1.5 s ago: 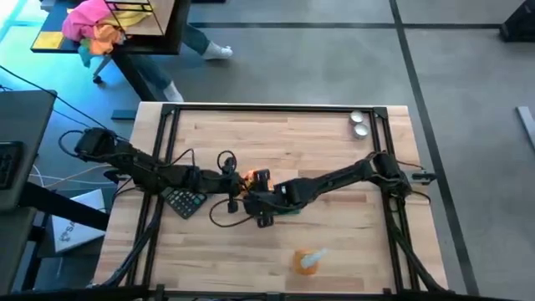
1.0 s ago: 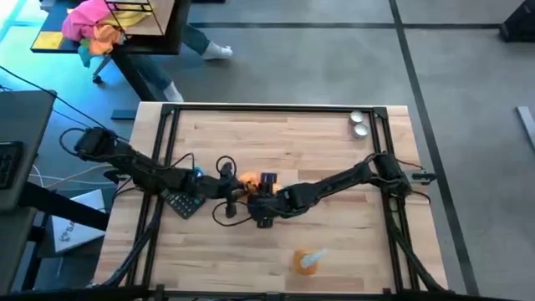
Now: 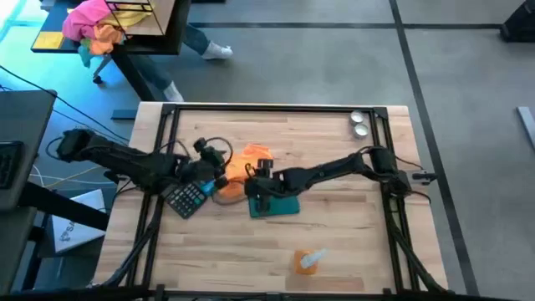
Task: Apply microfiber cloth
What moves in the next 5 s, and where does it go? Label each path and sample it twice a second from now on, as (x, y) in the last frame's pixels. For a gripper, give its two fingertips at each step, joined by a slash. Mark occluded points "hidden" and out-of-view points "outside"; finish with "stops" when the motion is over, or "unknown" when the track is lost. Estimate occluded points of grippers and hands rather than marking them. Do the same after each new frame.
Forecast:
orange microfiber cloth: (245, 171) (253, 172) (261, 173) (275, 182) (269, 195) (265, 202) (265, 203) (266, 204) (270, 203) (267, 196) (262, 189)
smartphone in teal case: (274, 202) (274, 202) (274, 202) (273, 203) (269, 205) (268, 207) (271, 205) (272, 199) (271, 189) stops
left gripper: (232, 173)/(226, 188) (235, 176)/(231, 189) (239, 179)/(236, 190) (242, 185)/(240, 196) (250, 190)/(246, 203) (256, 193)/(251, 206) (256, 194)/(252, 203) (255, 194)/(252, 201) stops
right gripper: (246, 189)/(246, 181) (250, 187)/(250, 181) (255, 185)/(254, 180) (266, 188)/(266, 183) (259, 199)/(258, 194) (255, 206)/(255, 201) (257, 206)/(255, 201) (259, 207)/(258, 202) (263, 207)/(262, 202) (262, 200)/(262, 195) (259, 192)/(260, 187)

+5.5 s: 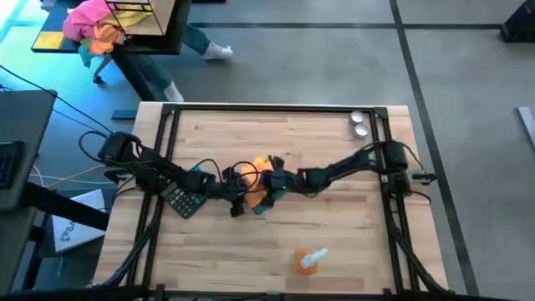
orange microfiber cloth: (257, 181) (294, 167) (309, 172) (306, 179) (303, 179) (301, 180) (299, 181) (300, 181) (295, 184) (272, 184) (268, 189)
left gripper: (252, 194)/(251, 199) (252, 194)/(251, 199) (251, 187)/(249, 197) (253, 177)/(251, 190) (256, 172)/(254, 185) (258, 173)/(257, 183) (258, 173)/(257, 181) (251, 172)/(250, 177) (255, 177)/(255, 182) (258, 179)/(258, 184) (262, 177)/(262, 182)
right gripper: (257, 184)/(257, 179) (288, 176)/(289, 171) (303, 179)/(304, 174) (286, 193)/(285, 182) (270, 195)/(269, 183) (266, 190)/(264, 180) (263, 185)/(262, 177) (274, 184)/(272, 174) (283, 185)/(282, 177) (267, 184)/(267, 179) (263, 190)/(263, 185)

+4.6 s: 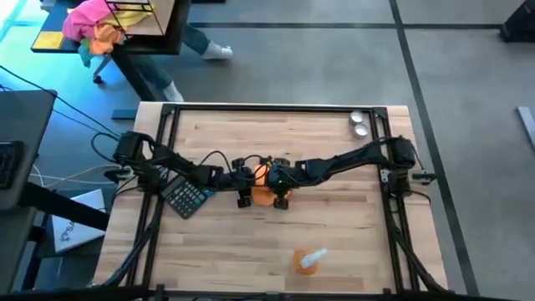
orange microfiber cloth: (267, 184) (268, 190) (268, 197) (283, 181) (278, 183) (287, 187) (305, 183) (297, 180) (282, 178) (286, 161) (268, 163)
smartphone in teal case: (267, 181) (269, 186) (271, 190) (274, 187) (276, 182) (278, 181) (279, 181) (280, 182) (280, 183) (280, 184) (261, 184)
right gripper: (264, 184)/(264, 179) (263, 192)/(263, 187) (261, 200)/(261, 195) (270, 190)/(272, 186) (266, 191)/(268, 186) (275, 194)/(278, 190) (292, 187)/(296, 184) (285, 183)/(289, 179) (273, 179)/(275, 175) (277, 167)/(279, 163) (264, 168)/(265, 163)

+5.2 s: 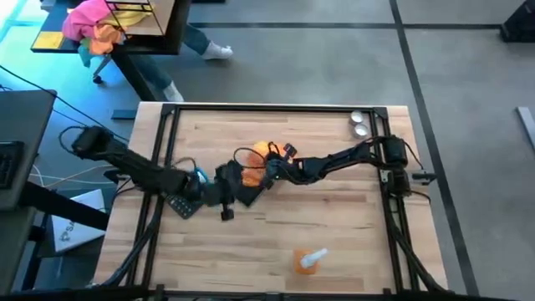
orange microfiber cloth: (261, 164) (256, 155) (263, 150) (246, 174) (246, 174) (247, 169) (254, 167) (262, 166) (268, 167) (261, 171) (255, 176)
smartphone in teal case: (253, 184) (247, 180) (257, 183) (257, 185) (257, 186) (258, 186) (261, 185) (264, 184) stops
left gripper: (245, 184)/(245, 190) (251, 191)/(253, 196) (265, 192)/(267, 197) (263, 196)/(267, 199) (263, 196)/(267, 200) (262, 196)/(267, 200) (261, 191)/(264, 195) (259, 184)/(261, 189) (258, 179)/(259, 185) (260, 186)/(261, 191) (262, 193)/(263, 198)
right gripper: (258, 168)/(260, 163) (258, 159)/(259, 154) (266, 152)/(267, 147) (250, 176)/(249, 171) (249, 177)/(248, 172) (251, 168)/(250, 163) (258, 166)/(257, 161) (265, 166)/(266, 161) (270, 167)/(271, 162) (264, 173)/(264, 168) (258, 178)/(256, 173)

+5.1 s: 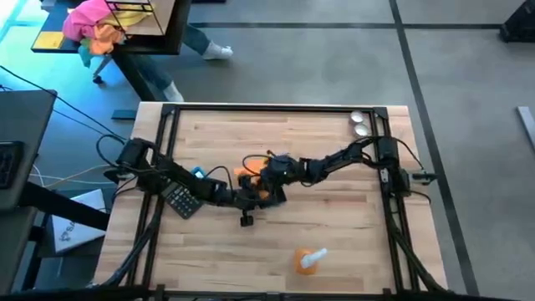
orange microfiber cloth: (253, 177) (252, 175) (250, 172) (255, 156) (258, 171) (274, 167) (289, 163) (301, 160) (306, 159) (311, 157) (320, 159)
left gripper: (262, 194)/(263, 199) (262, 194)/(263, 199) (262, 194)/(263, 199) (262, 195)/(262, 200) (263, 194)/(263, 199) (265, 193)/(264, 198) (266, 191)/(265, 196) (266, 189)/(264, 195) (264, 186)/(263, 192) (262, 183)/(261, 190) (255, 176)/(254, 183)
right gripper: (257, 179)/(255, 174) (255, 179)/(253, 173) (252, 178)/(252, 173) (256, 161)/(256, 156) (260, 181)/(261, 176) (276, 176)/(277, 172) (291, 172)/(294, 168) (303, 169)/(306, 165) (310, 168)/(312, 164) (316, 166)/(317, 162) (327, 167)/(328, 163)

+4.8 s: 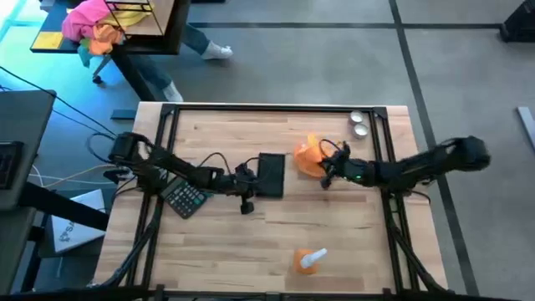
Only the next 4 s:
orange microfiber cloth: (314, 156) (328, 163) (339, 172) (342, 185) (344, 198) (343, 201) stops
left gripper: (261, 181)/(260, 188) (246, 169)/(246, 174) (234, 161)/(234, 164) (229, 164)/(229, 167) (223, 167)/(223, 170) (221, 166)/(221, 169) (219, 167)/(219, 169) (217, 172)/(217, 174) (215, 173)/(215, 175)
right gripper: (319, 166)/(321, 161) (338, 169)/(339, 165) (352, 174)/(352, 170) (351, 185)/(350, 181) (349, 196)/(348, 193) (346, 180)/(346, 172) (343, 168)/(344, 158) (336, 176)/(336, 169) (333, 179)/(333, 174)

